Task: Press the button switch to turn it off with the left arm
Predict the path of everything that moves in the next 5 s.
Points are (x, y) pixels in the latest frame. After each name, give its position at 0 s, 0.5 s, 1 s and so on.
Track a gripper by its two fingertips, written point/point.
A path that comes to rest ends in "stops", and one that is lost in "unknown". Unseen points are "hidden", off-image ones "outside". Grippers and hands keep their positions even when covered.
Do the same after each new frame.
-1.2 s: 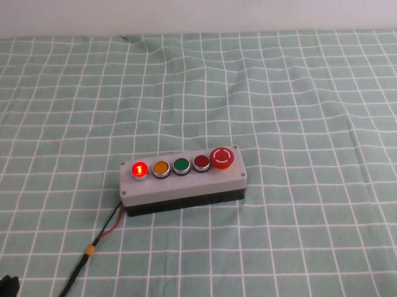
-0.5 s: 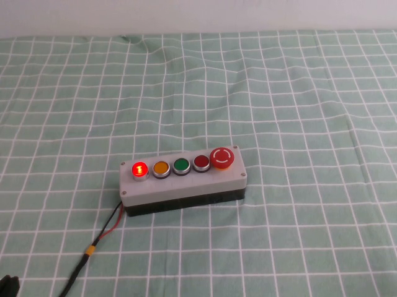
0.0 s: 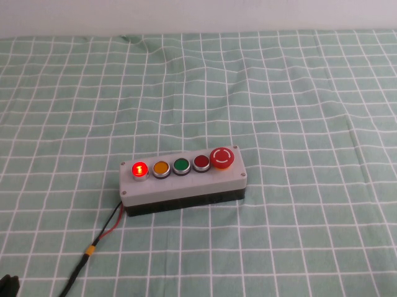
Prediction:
robot's left gripper: (11, 284)/(11, 284) outside outside outside outside outside (23, 82)/(23, 82) (116, 128)/(116, 128) (133, 156)/(133, 156) (139, 162)/(139, 162) (143, 162)/(143, 162)

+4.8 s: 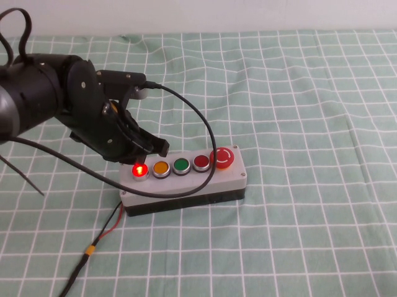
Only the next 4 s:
robot's left gripper: (141, 163)/(141, 163) (138, 154)/(138, 154) (87, 76)/(87, 76) outside outside outside outside outside outside

